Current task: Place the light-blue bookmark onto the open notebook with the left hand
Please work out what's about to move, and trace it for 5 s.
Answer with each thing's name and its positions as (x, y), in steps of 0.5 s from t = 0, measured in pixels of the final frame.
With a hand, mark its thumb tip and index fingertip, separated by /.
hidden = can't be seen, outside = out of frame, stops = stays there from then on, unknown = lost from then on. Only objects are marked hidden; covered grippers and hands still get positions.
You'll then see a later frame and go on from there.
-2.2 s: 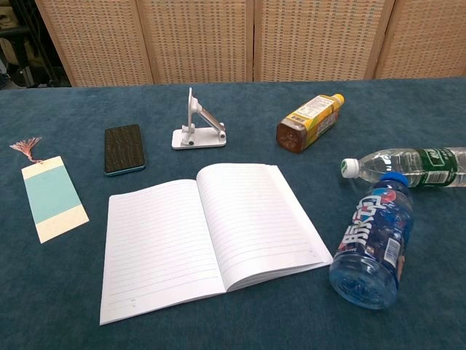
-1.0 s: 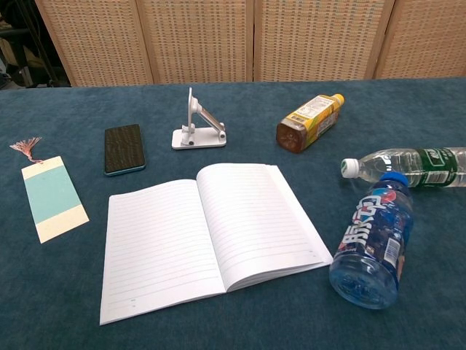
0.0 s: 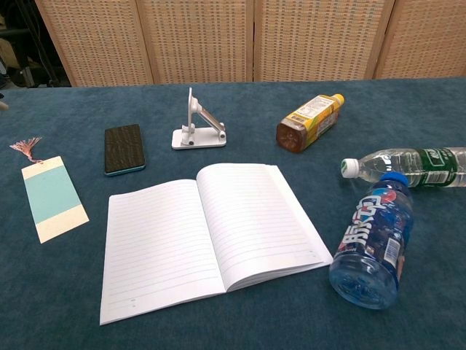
left robot hand: (0, 142)/(7, 109) (0, 169)/(40, 139) (0, 183)/(55, 151) (1, 198)/(65, 164) (5, 207)/(74, 174) (13, 209)/(80, 180) (20, 212)/(85, 184) (24, 215)/(85, 190) (25, 217)/(81, 195) (27, 216)/(77, 197) (27, 213)/(78, 193)

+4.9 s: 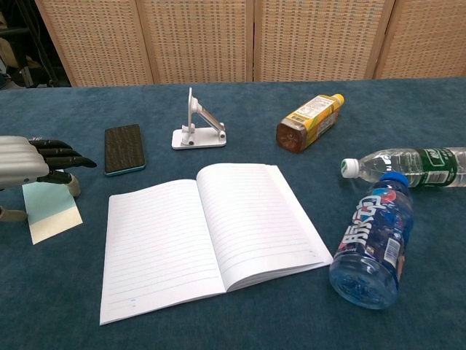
light-blue bookmark with tassel: (47, 196) (55, 181) (79, 164) (125, 171) (160, 195) (174, 217) (176, 230) (178, 235) (180, 235) stops
left robot hand: (26, 216)/(76, 195) (34, 202)/(84, 183) (56, 184)/(109, 165) (101, 193)/(155, 175) (135, 215)/(190, 200) (149, 234)/(205, 220) (151, 246)/(207, 233) (153, 249)/(209, 237) (155, 249)/(212, 235) (152, 246)/(224, 218) (131, 224)/(204, 180)

